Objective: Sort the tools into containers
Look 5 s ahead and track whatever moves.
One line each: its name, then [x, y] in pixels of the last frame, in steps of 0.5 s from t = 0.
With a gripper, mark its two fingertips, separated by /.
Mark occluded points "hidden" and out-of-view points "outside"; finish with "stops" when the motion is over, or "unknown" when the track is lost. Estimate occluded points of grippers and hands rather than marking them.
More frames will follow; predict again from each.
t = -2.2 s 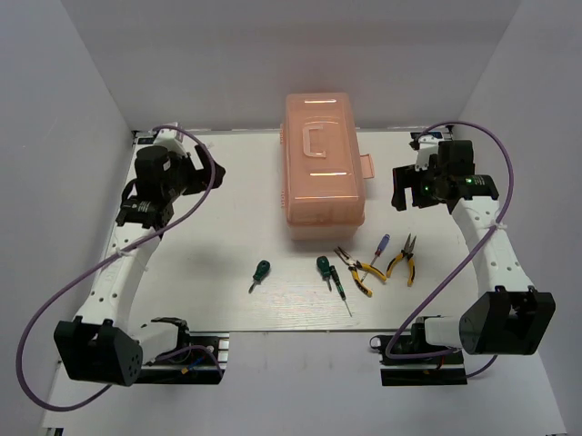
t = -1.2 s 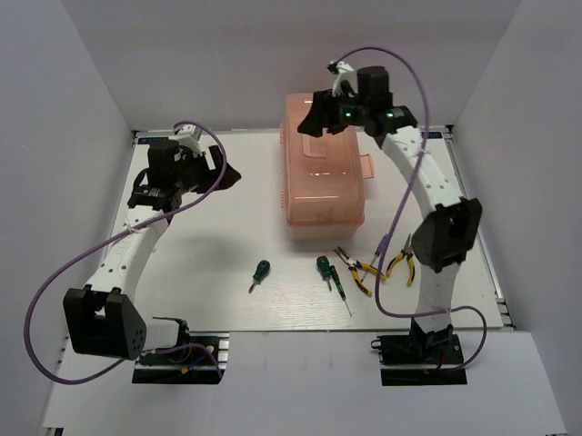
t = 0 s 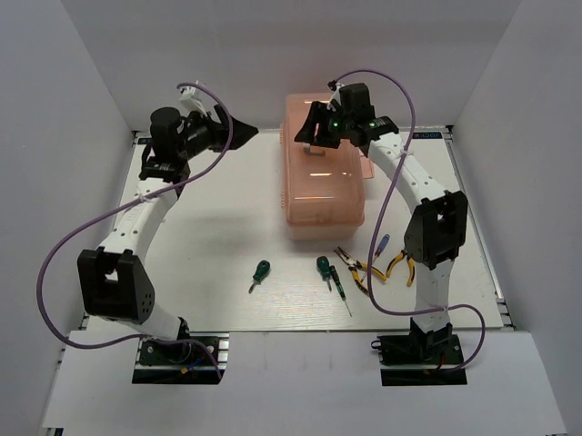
pink plastic toolbox: [324, 166] [321, 166] [319, 167] [319, 167] [318, 167] [317, 166] [310, 164] [294, 163] stops
yellow-handled needle-nose pliers: [404, 261] [404, 261] [404, 261] [404, 261] [404, 261] [404, 261] [404, 261] [404, 261] [404, 261] [403, 261] [402, 243]
robot's left gripper: [241, 131]/[257, 129] [275, 121]/[287, 117] [299, 127]/[310, 121] [305, 136]/[317, 130] [309, 144]/[313, 143] [310, 143]/[313, 141] [276, 126]/[279, 124] [190, 146]/[206, 137] [206, 173]/[211, 171] [239, 213]/[255, 218] [307, 232]/[319, 239]
robot's right gripper: [295, 139]/[309, 143] [295, 132]/[306, 138] [296, 131]/[307, 138] [336, 134]/[349, 139] [364, 149]/[379, 155] [363, 162]/[363, 162] [371, 162]/[372, 163] [382, 157]/[397, 164] [409, 190]/[414, 190] [403, 266]/[422, 264] [418, 269]/[419, 269]

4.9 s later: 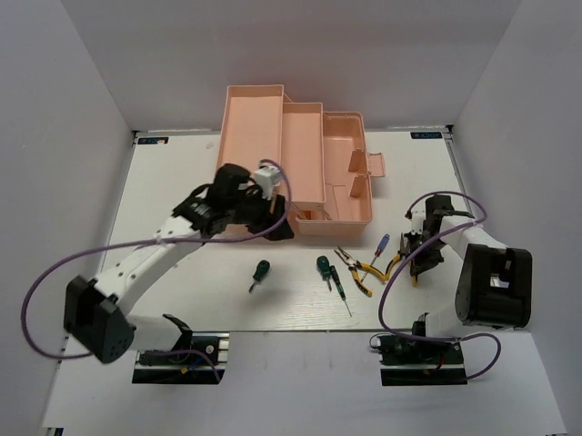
yellow-handled needle-nose pliers: [403, 261] [400, 188] [354, 189] [339, 194] stops
yellow-handled pliers: [360, 271] [360, 271] [360, 271] [360, 271] [360, 271] [360, 271] [361, 260] [355, 205] [338, 192] stops
stubby green screwdriver: [260, 274] [260, 274] [260, 274] [260, 274] [260, 274] [260, 274] [260, 274] [260, 274] [258, 274] [268, 258] [308, 184]
robot's left gripper: [281, 228]/[294, 234] [336, 260]/[353, 270] [346, 266]/[365, 279] [344, 280]/[361, 291] [322, 253]/[338, 262] [279, 272]/[301, 279] [249, 267]/[275, 271] [242, 265]/[267, 270] [246, 265]/[265, 270] [262, 260]/[274, 263] [311, 163]/[324, 166]
robot's right gripper: [415, 273]/[415, 273] [416, 198]/[418, 197] [352, 180]/[361, 175] [385, 204]/[394, 199] [369, 271]/[376, 260] [361, 269]/[367, 256] [362, 263]/[363, 260] [357, 198]/[359, 196] [337, 171]/[349, 162] [341, 228]/[353, 215] [345, 257]/[352, 250]

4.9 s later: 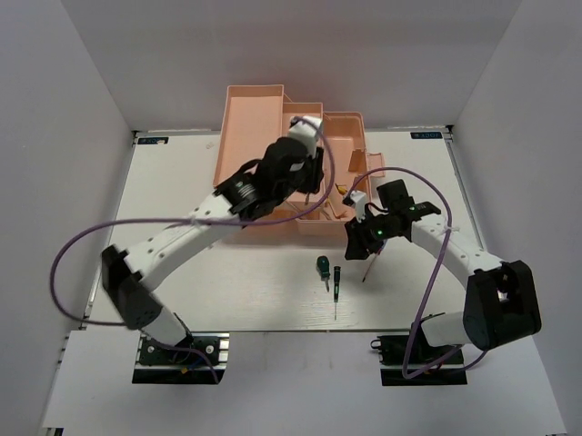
stubby green screwdriver: [309, 184] [299, 179] [284, 182] [277, 184] stops
stubby green screwdriver: [325, 271] [325, 271] [325, 271] [326, 269] [315, 207] [300, 168] [296, 163] stops
thin black-green screwdriver: [336, 290] [336, 290] [336, 290] [340, 291] [345, 291] [343, 290] [338, 290] [328, 287] [326, 233] hidden [234, 158]
robot's left gripper: [307, 169]/[321, 173] [298, 165]/[317, 171] [259, 164]/[288, 170] [241, 204]/[268, 207] [269, 244]/[286, 250] [298, 261]/[316, 272] [329, 271]/[349, 286] [333, 272]/[336, 273] [331, 229]/[336, 231] [260, 129]/[265, 129] [230, 133]/[252, 132]
robot's right gripper: [345, 257]/[352, 250] [329, 259]/[340, 247] [316, 265]/[330, 253] [319, 272]/[327, 265] [308, 200]/[317, 191] [297, 157]/[308, 151] [387, 176]/[405, 174] [381, 238]/[397, 237] [376, 243]/[392, 244] [374, 242]/[390, 244] [380, 239]/[384, 240]

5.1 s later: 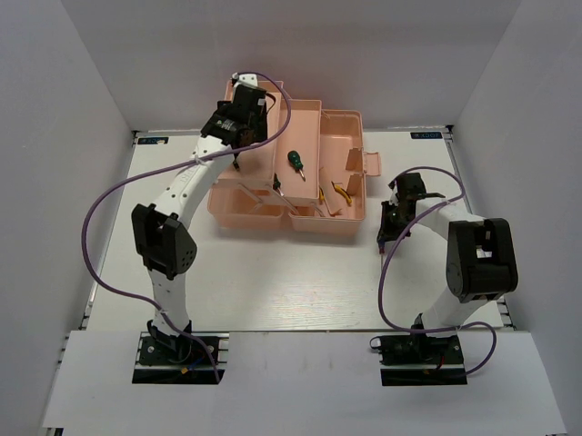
thin black-green screwdriver: [234, 158] [228, 161] [227, 162] [228, 161] [232, 160] [226, 161] [226, 161] [226, 161] [226, 161] [234, 166] [238, 170]
blue-handled screwdriver: [382, 255] [389, 218] [339, 117] [263, 137] [267, 146] [255, 150] [255, 150] [255, 150] [255, 150] [261, 152] [263, 153]
robot's left gripper: [230, 133]/[255, 132] [195, 140]/[228, 135] [190, 237]/[208, 227] [199, 250]/[216, 235] [203, 252]/[220, 235] [202, 248]/[219, 231] [196, 251]/[214, 232] [189, 259]/[208, 239] [188, 260]/[207, 239] [188, 258]/[206, 238] [213, 251]/[227, 231]
robot's right gripper: [380, 239]/[384, 240] [385, 212]/[389, 212] [326, 100]/[329, 98] [240, 124]/[242, 123] [243, 135]/[255, 128] [270, 164]/[270, 164] [272, 252]/[267, 237] [247, 239]/[242, 224] [237, 228]/[233, 214] [242, 217]/[242, 217] [246, 196]/[246, 196]

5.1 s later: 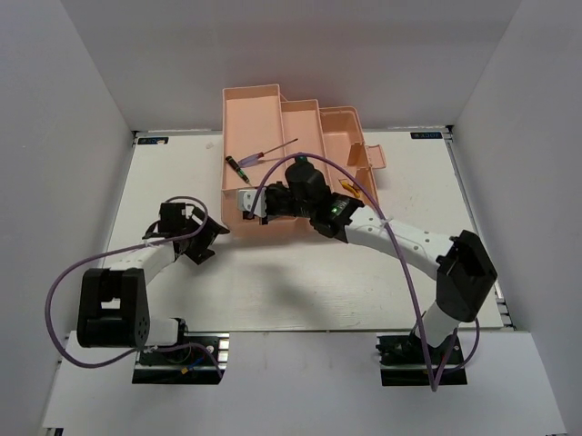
pink plastic toolbox: [296, 161] [296, 161] [296, 161] [296, 161] [296, 160] [296, 160] [297, 160] [299, 158] [303, 157] [312, 155] [317, 154]
yellow-handled pliers: [345, 189] [345, 189] [345, 189] [345, 189] [345, 189] [346, 188] [348, 189] [351, 191] [357, 192] hidden hidden
stubby green screwdriver: [304, 163] [304, 163] [304, 163] [304, 163] [304, 163] [306, 163] [314, 164] [322, 165] [329, 165] hidden hidden
thin black-green screwdriver: [238, 171] [238, 171] [237, 169] [237, 169] [237, 169] [241, 169] [253, 170] [264, 168] [272, 165] hidden [300, 161]
blue-handled screwdriver: [264, 154] [264, 153] [263, 152] [263, 152] [263, 151] [266, 150] [277, 149] [289, 147] [300, 144] [310, 142] [321, 139]
robot's left gripper: [214, 251]/[227, 231] [190, 245]/[204, 223] [191, 264]/[206, 242] [199, 269]/[212, 247] [200, 266]/[212, 244] [202, 269]/[213, 246] [208, 243]/[217, 221] [218, 214]/[226, 194] [226, 203]/[234, 183] [234, 197]/[242, 178] [239, 188]/[247, 168]
robot's right gripper: [246, 198]/[246, 198] [253, 233]/[250, 220] [251, 233]/[251, 233] [245, 221]/[243, 203] [247, 224]/[246, 221] [252, 225]/[252, 225] [254, 222]/[254, 222] [253, 221]/[253, 221] [245, 224]/[244, 201] [247, 177]/[251, 158] [404, 102]/[408, 100]

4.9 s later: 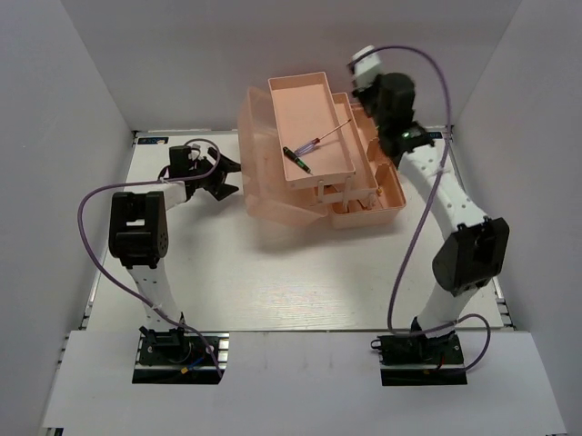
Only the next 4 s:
pink plastic toolbox: [317, 154] [317, 154] [326, 150] [337, 149] [343, 157] stops
thin black-green screwdriver: [298, 161] [305, 161] [317, 164] [324, 170] stops
blue-handled screwdriver: [319, 139] [325, 140] [336, 141] hidden hidden hidden hidden hidden hidden
robot's left gripper: [239, 188]/[246, 168] [242, 175]/[250, 156] [263, 151]/[270, 134] [286, 138]/[293, 123] [306, 148]/[313, 133] [300, 157]/[308, 143] [275, 177]/[293, 167] [254, 187]/[276, 180] [227, 189]/[254, 186]
robot's right gripper: [369, 90]/[372, 87] [405, 168]/[407, 167] [393, 168]/[395, 167] [389, 173]/[392, 172] [389, 175]/[395, 174] [391, 169]/[401, 167] [392, 154]/[401, 150] [382, 156]/[395, 150] [393, 183]/[422, 173]

